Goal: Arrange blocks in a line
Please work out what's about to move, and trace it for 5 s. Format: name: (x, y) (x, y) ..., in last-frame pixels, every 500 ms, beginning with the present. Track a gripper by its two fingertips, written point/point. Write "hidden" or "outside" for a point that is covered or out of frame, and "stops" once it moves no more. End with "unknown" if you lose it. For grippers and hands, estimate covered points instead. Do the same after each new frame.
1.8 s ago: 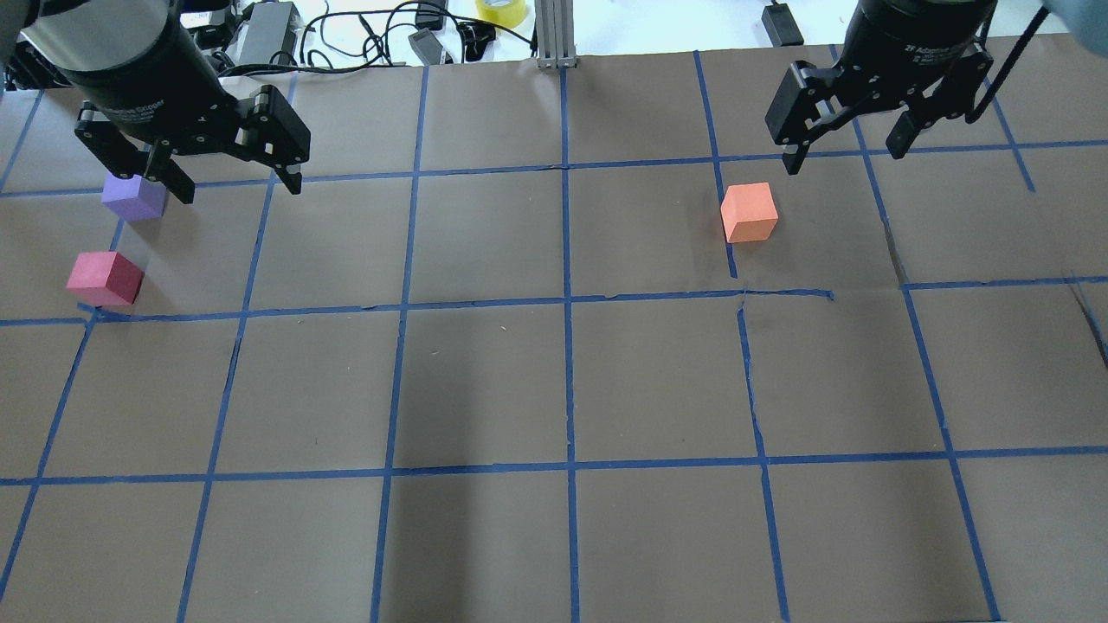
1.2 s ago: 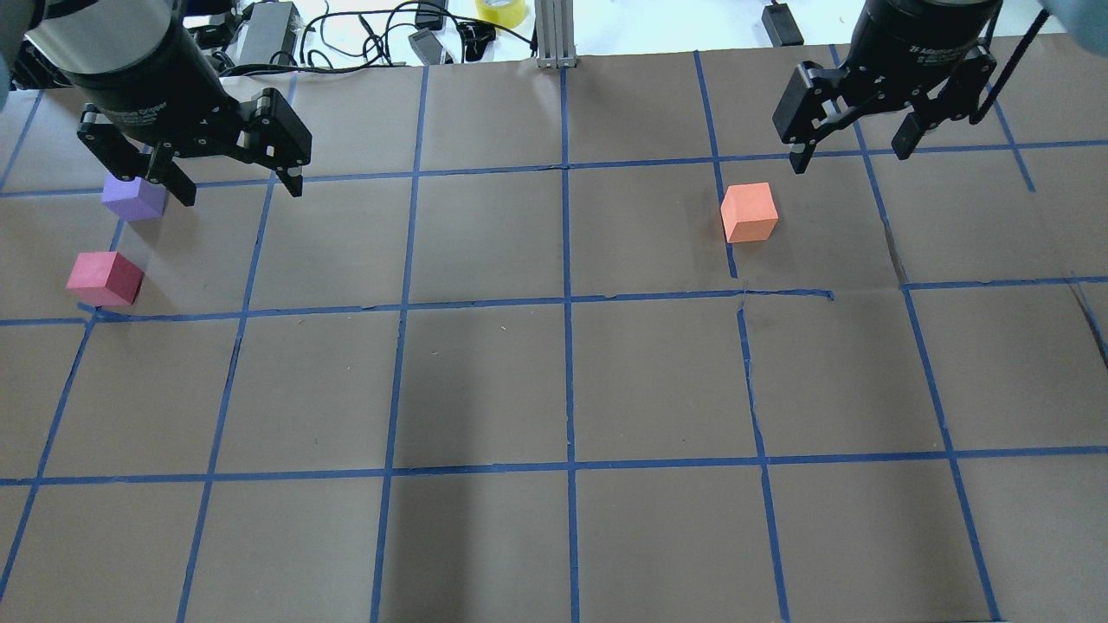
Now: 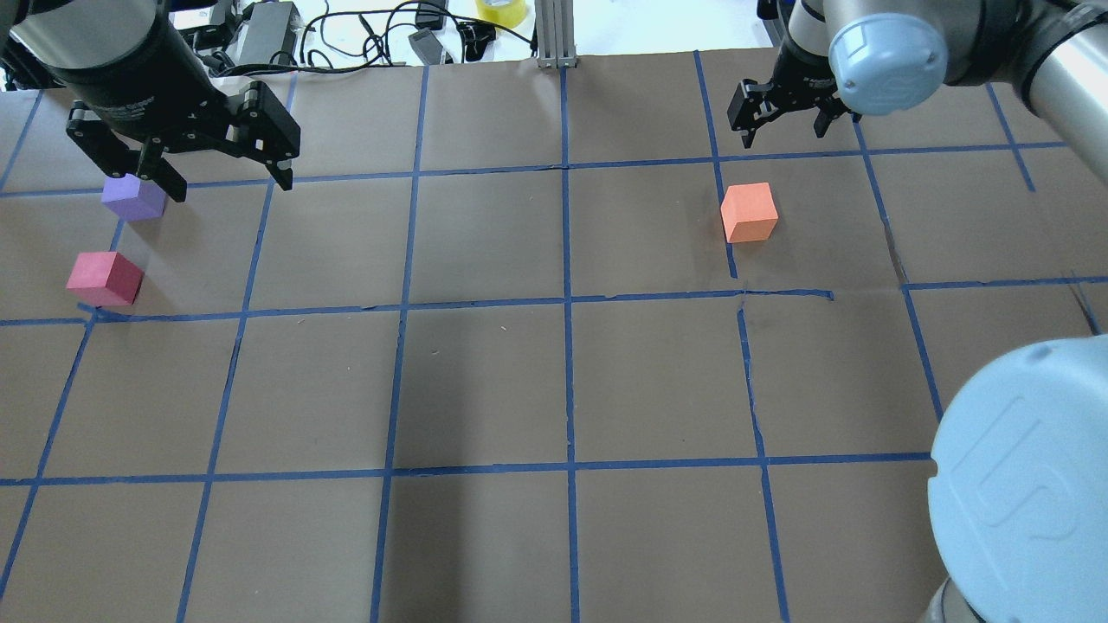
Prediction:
orange block: (750, 213) (750, 213) (750, 213) (755, 210) (656, 205) (557, 221) (540, 247) stops
robot's left gripper: (189, 195)/(286, 183) (192, 194)/(288, 182) (199, 194)/(295, 183) (201, 179)/(296, 166) (205, 176)/(299, 162) (203, 173)/(298, 160) (202, 174)/(297, 161) (204, 176)/(298, 162) (216, 176)/(308, 162) (285, 175)/(366, 162) (403, 192)/(473, 182)
robot's right gripper: (751, 141)/(818, 132) (734, 173)/(794, 165) (730, 197)/(787, 189) (735, 205)/(776, 199) (656, 191)/(690, 188) (542, 214)/(576, 213) (527, 242)/(560, 240) (524, 240)/(567, 238) (577, 178)/(642, 180) (751, 117)/(833, 116) (805, 118)/(903, 111)

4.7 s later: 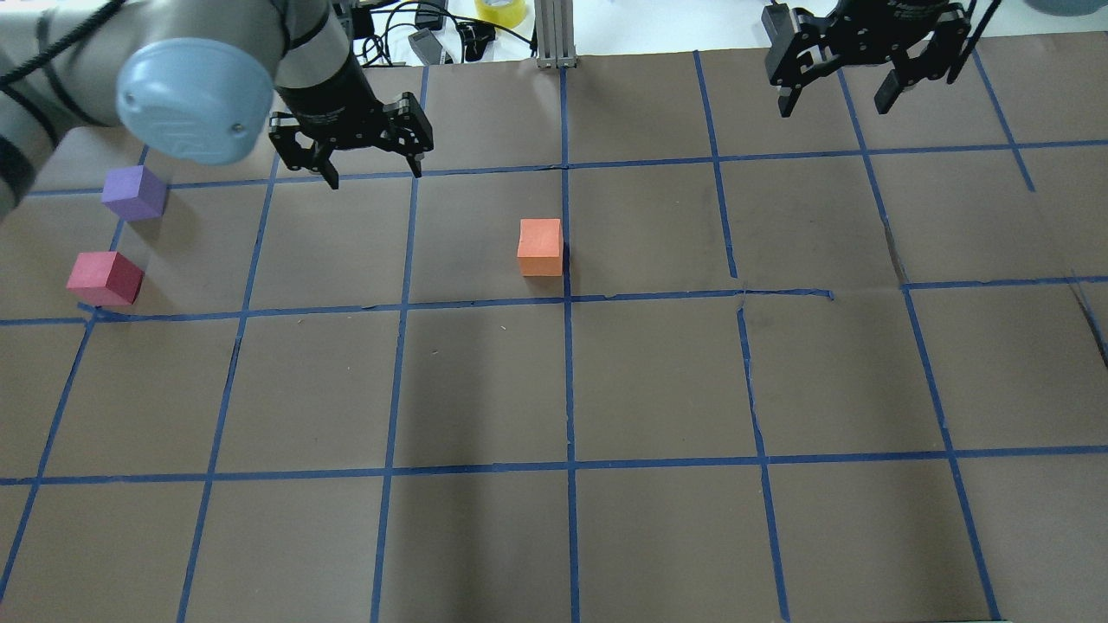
orange block: (540, 247) (540, 247) (540, 247) (540, 247) (540, 247) (537, 244) (510, 223) (391, 180) (271, 165) (182, 176) (93, 186)
robot's left gripper: (335, 181)/(411, 169) (436, 201)/(503, 194) (484, 218)/(545, 214) (510, 232)/(569, 233) (512, 243)/(570, 249) (520, 243)/(564, 248) (507, 227)/(539, 230) (382, 173)/(416, 170) (220, 158)/(255, 154) (106, 162)/(142, 160) (60, 188)/(95, 187)
robot's right gripper: (786, 110)/(875, 108) (807, 123)/(906, 114) (810, 127)/(908, 117) (812, 134)/(911, 124) (811, 139)/(910, 129) (809, 147)/(907, 137) (809, 149)/(907, 139) (809, 149)/(907, 139) (809, 151)/(907, 141) (807, 154)/(905, 143) (805, 162)/(901, 152)

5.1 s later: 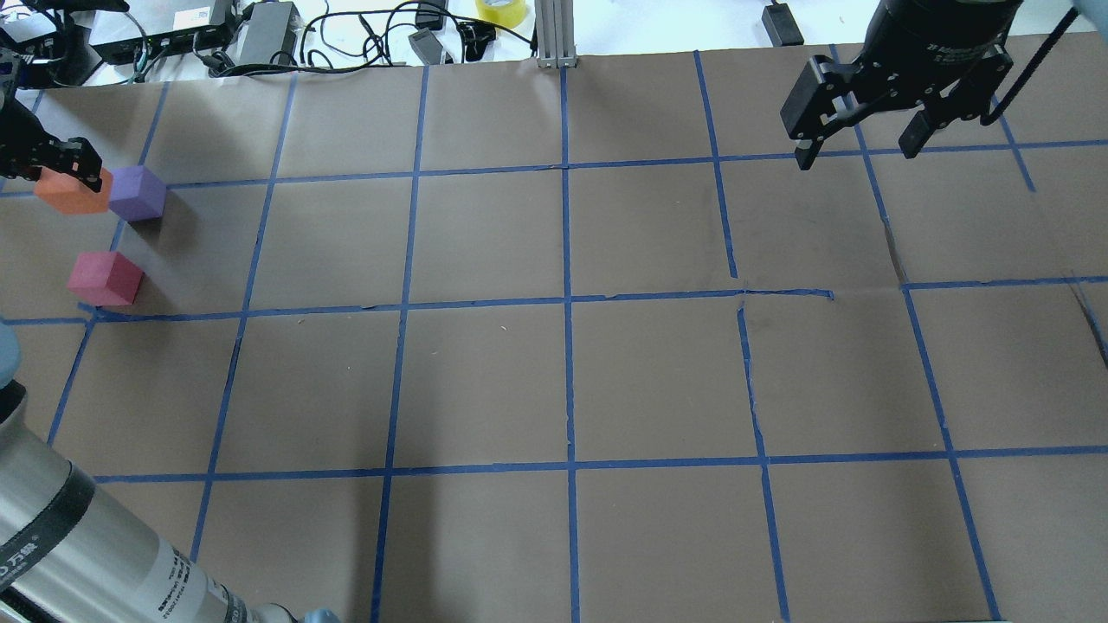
orange block: (73, 189) (81, 209) (91, 220) (107, 229) (116, 234) stops
robot's left gripper: (60, 195)/(95, 194) (68, 209)/(101, 210) (81, 218)/(113, 219) (95, 230)/(126, 230) (104, 234)/(134, 234) (93, 231)/(145, 232) (67, 214)/(124, 216) (17, 167)/(85, 172) (101, 129)/(187, 128) (205, 177)/(301, 161) (267, 159)/(359, 137)

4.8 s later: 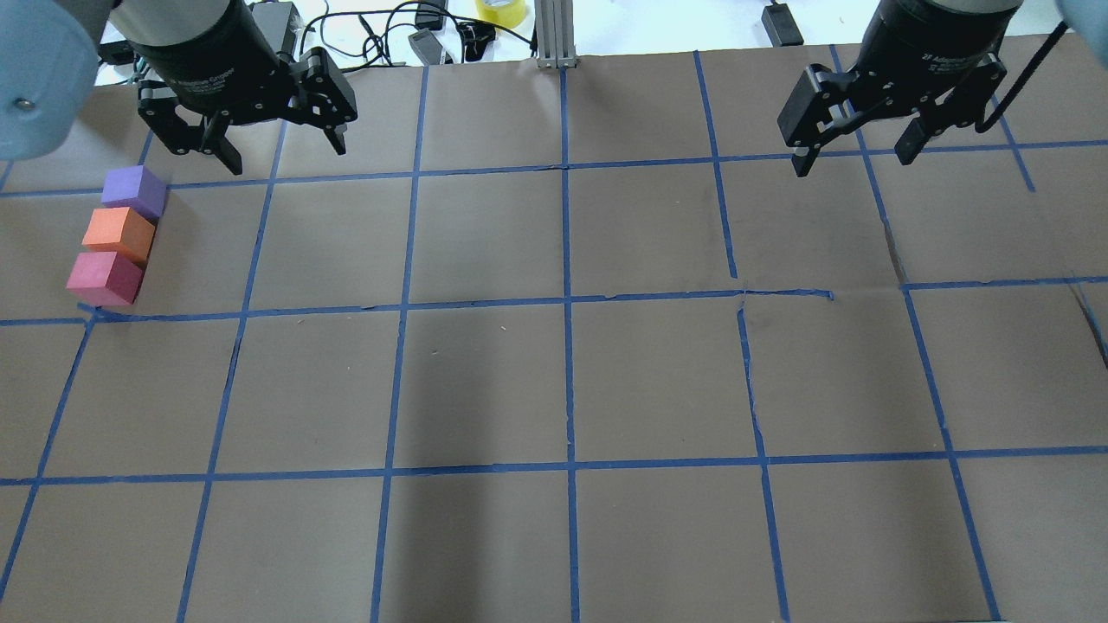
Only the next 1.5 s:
robot's left gripper: (245, 168)/(338, 148) (292, 142)/(382, 127) (242, 171)/(338, 169) (250, 174)/(344, 172)

